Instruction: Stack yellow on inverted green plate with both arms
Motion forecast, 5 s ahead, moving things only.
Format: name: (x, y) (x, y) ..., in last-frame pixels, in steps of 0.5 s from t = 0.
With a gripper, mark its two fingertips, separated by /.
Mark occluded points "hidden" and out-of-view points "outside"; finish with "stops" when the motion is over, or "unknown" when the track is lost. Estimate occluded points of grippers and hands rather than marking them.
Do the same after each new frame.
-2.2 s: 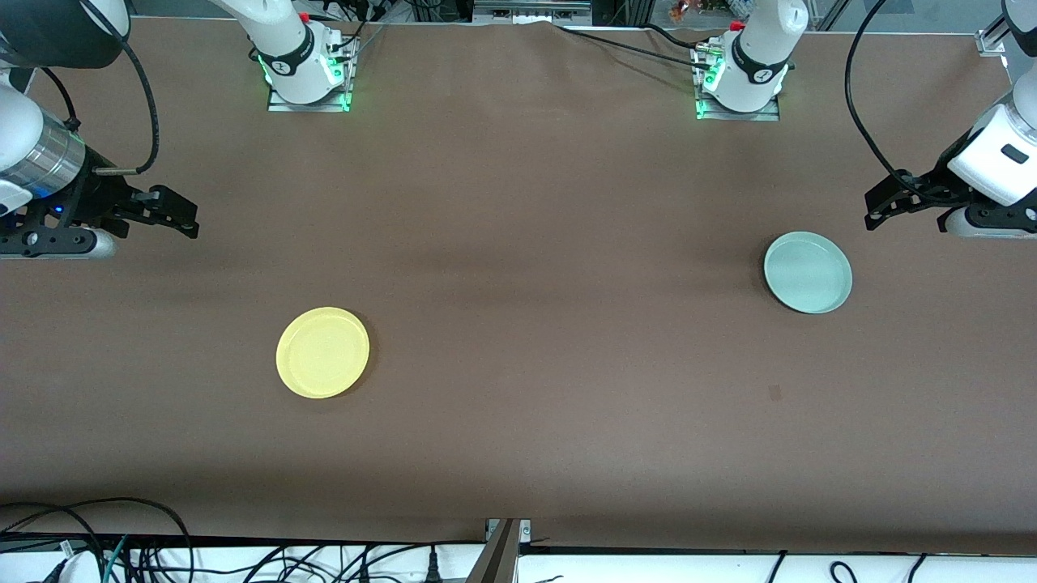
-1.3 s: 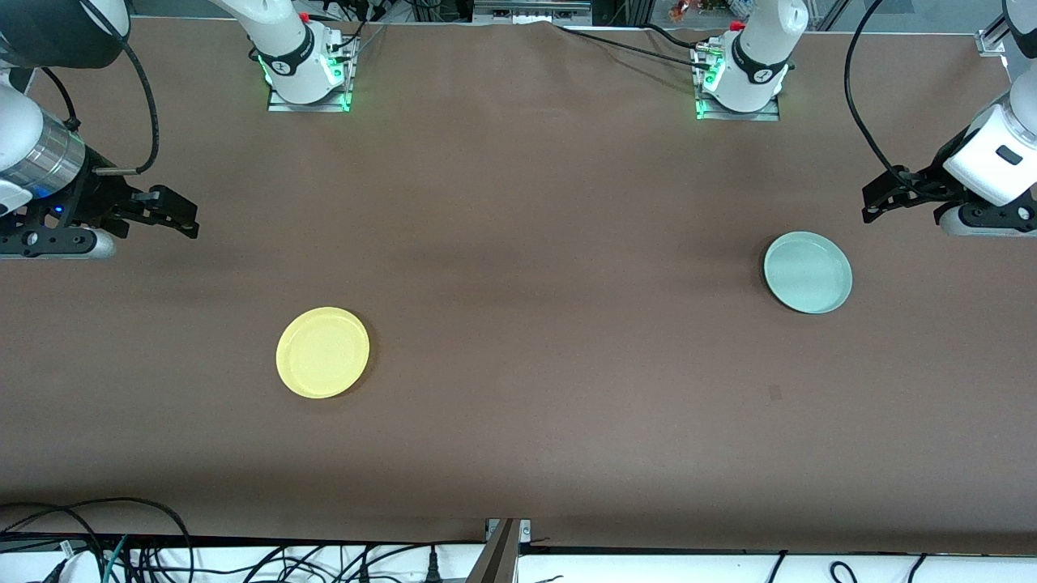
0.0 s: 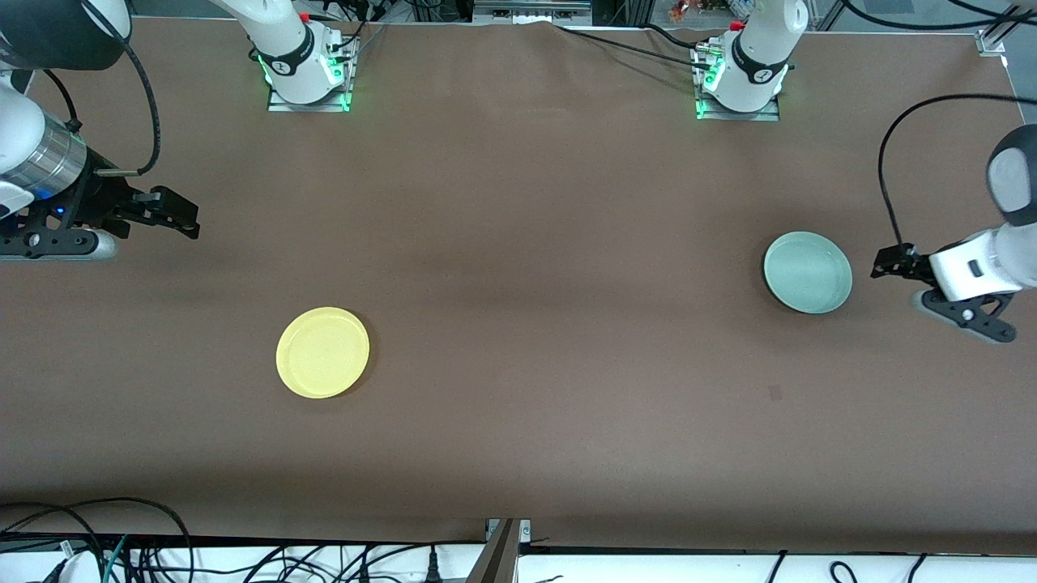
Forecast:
green plate: (807, 272) (807, 272) (807, 272) (805, 273) (799, 275) (794, 277) (734, 272) (675, 268) (638, 274) (616, 275) (597, 276)
robot's left gripper: (876, 272)/(925, 296) (839, 275)/(879, 300) (835, 289)/(871, 315) (831, 288)/(855, 307) (843, 299)/(845, 301) (833, 307)/(834, 308) (769, 301)/(771, 303) (695, 284)/(697, 285) (647, 269)/(648, 269) (623, 263)/(623, 263) (567, 262)/(587, 262)
robot's right gripper: (131, 234)/(194, 234) (136, 235)/(198, 235) (140, 236)/(202, 236) (141, 237)/(202, 237) (141, 237)/(202, 237) (142, 240)/(203, 240) (143, 250)/(205, 250) (148, 279)/(208, 277) (173, 318)/(228, 313) (215, 356)/(265, 346) (249, 378)/(293, 365)

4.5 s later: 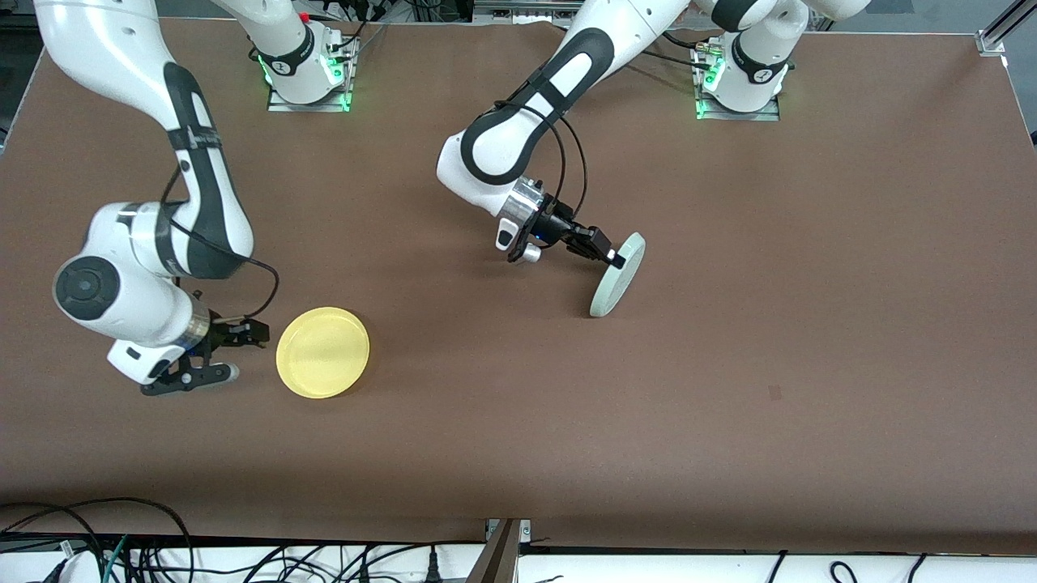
green plate: (617, 275) (599, 276) (580, 277) stops
yellow plate: (322, 351) (322, 351) (322, 351) (335, 350) (351, 348) (398, 336) (493, 301) (554, 271) (567, 270) (579, 268) (583, 267)
robot's left gripper: (624, 264)/(624, 264) (573, 264)/(591, 262) (512, 279)/(554, 283) (559, 310)/(608, 311) (707, 295)/(765, 298) (799, 272)/(863, 276) (873, 261)/(944, 271) (877, 230)/(946, 236) stops
robot's right gripper: (212, 353)/(261, 343) (247, 377)/(291, 364) (263, 376)/(297, 366) (275, 369)/(295, 364) (285, 366)/(288, 365) (349, 346)/(350, 346) (451, 302)/(452, 302) (523, 253)/(524, 253) (539, 239)/(540, 239) (538, 260)/(539, 260) (541, 261)/(544, 262)

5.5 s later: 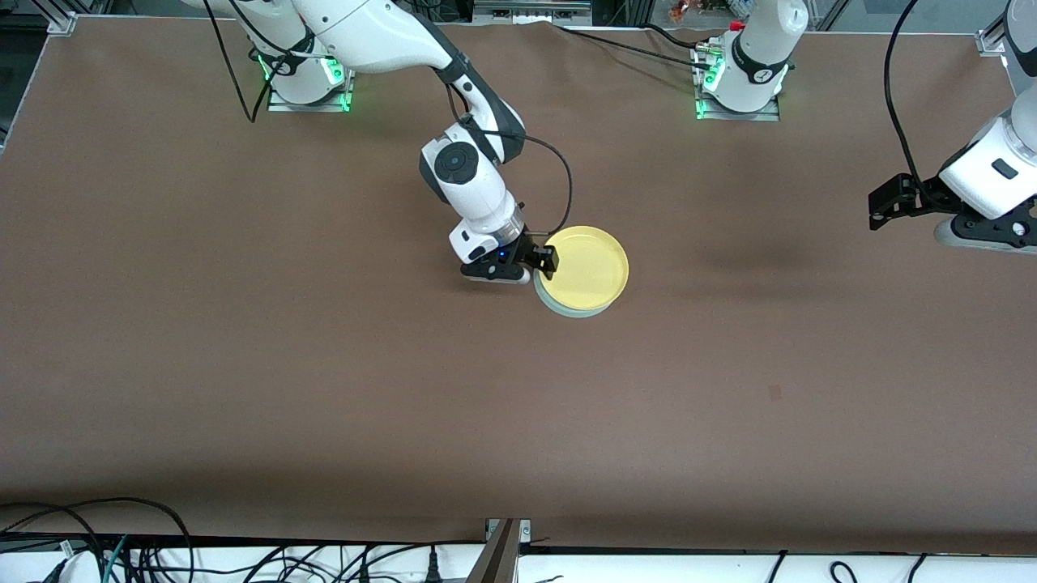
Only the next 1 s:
robot's right gripper: (521, 273)/(549, 275) (456, 286)/(501, 293) (327, 254)/(380, 262)

